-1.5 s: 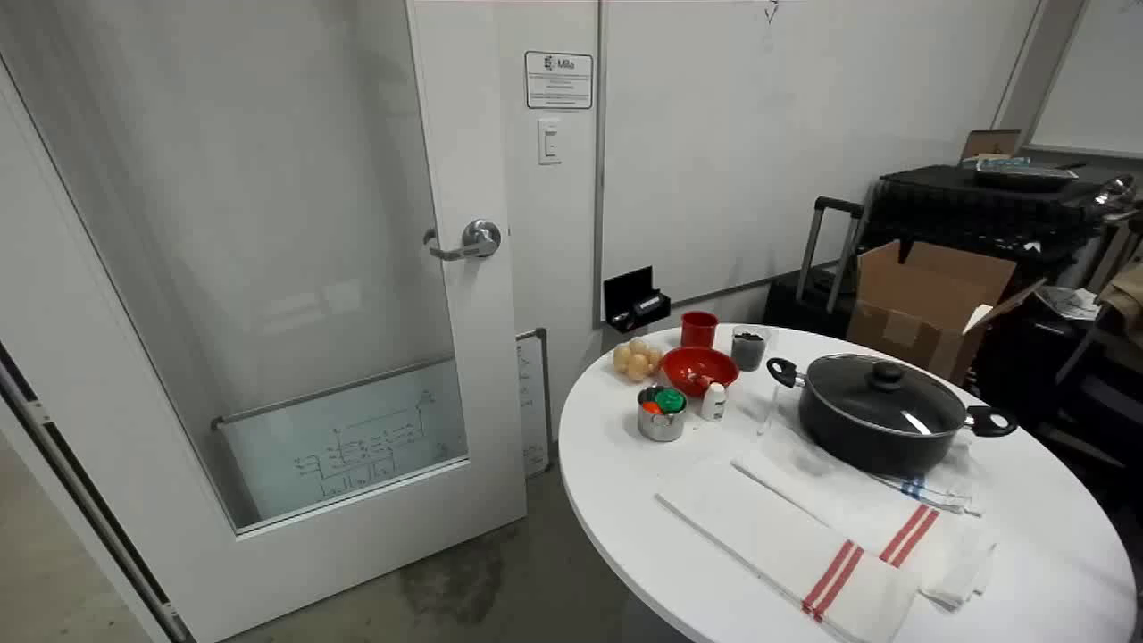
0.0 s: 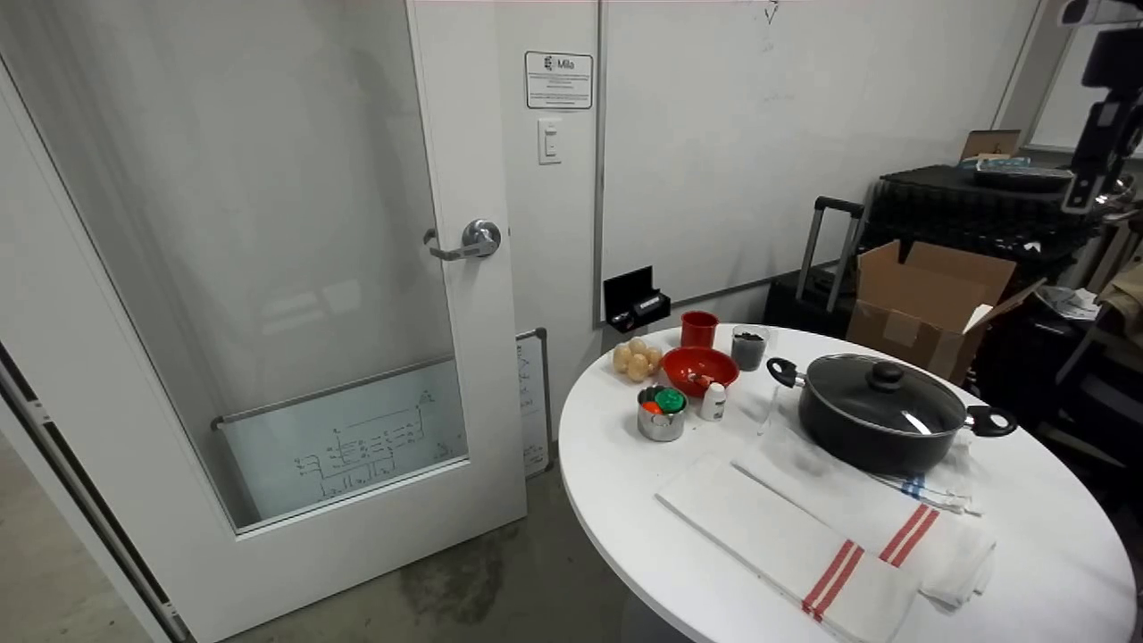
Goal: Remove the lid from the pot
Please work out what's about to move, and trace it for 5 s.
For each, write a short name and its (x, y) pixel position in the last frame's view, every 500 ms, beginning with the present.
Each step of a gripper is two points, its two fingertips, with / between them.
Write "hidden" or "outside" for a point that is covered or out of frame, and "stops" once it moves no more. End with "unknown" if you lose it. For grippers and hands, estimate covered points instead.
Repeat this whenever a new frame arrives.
glass lid with black knob: (886, 393) (886, 393) (886, 393) (886, 393) (886, 393) (886, 393) (886, 393) (886, 393) (886, 393) (888, 381) (891, 357)
gripper: (1094, 192)/(1071, 210) (1021, 262)/(990, 278) (978, 304)/(944, 318) (941, 327)/(906, 338) (921, 351)/(888, 363) (916, 361)/(883, 373) (914, 366)/(882, 379) (905, 372)/(885, 380) (902, 373)/(885, 380) (904, 360)/(886, 366) (910, 331)/(893, 337)

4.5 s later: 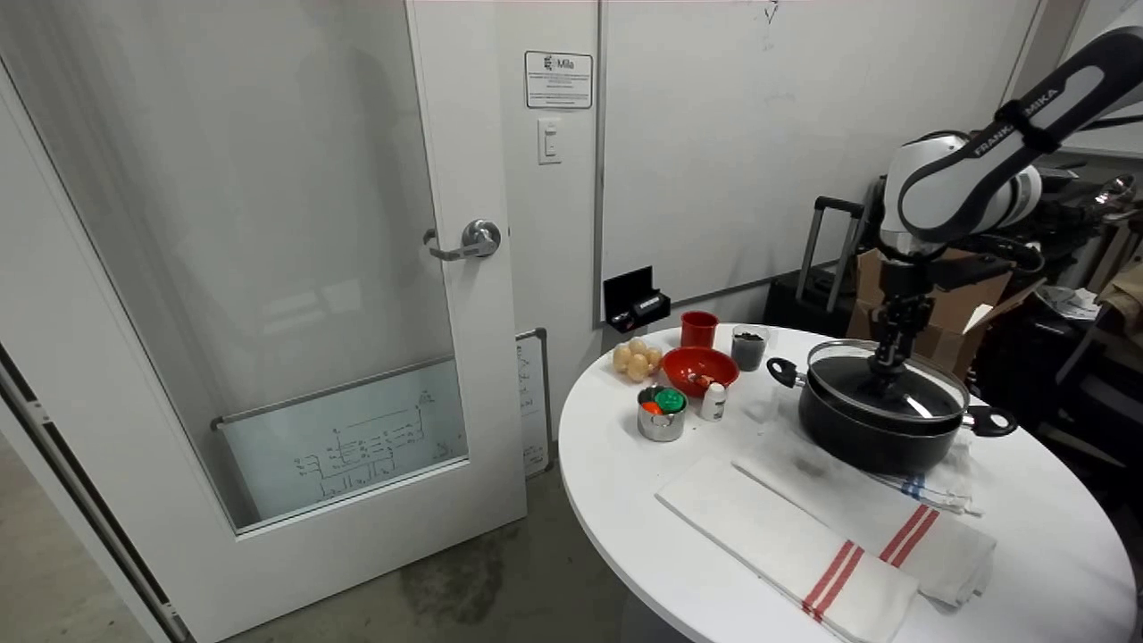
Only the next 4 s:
glass lid with black knob: (888, 380) (891, 355) (863, 373) (828, 416) (797, 448) (783, 470) (776, 484) stops
gripper: (904, 358)/(887, 364) (910, 330)/(893, 336) (877, 342)/(864, 352) (839, 381)/(829, 395) (806, 414)/(797, 428) (791, 439)/(781, 454) (790, 459)/(779, 474) (787, 457)/(774, 475) (782, 438)/(760, 465)

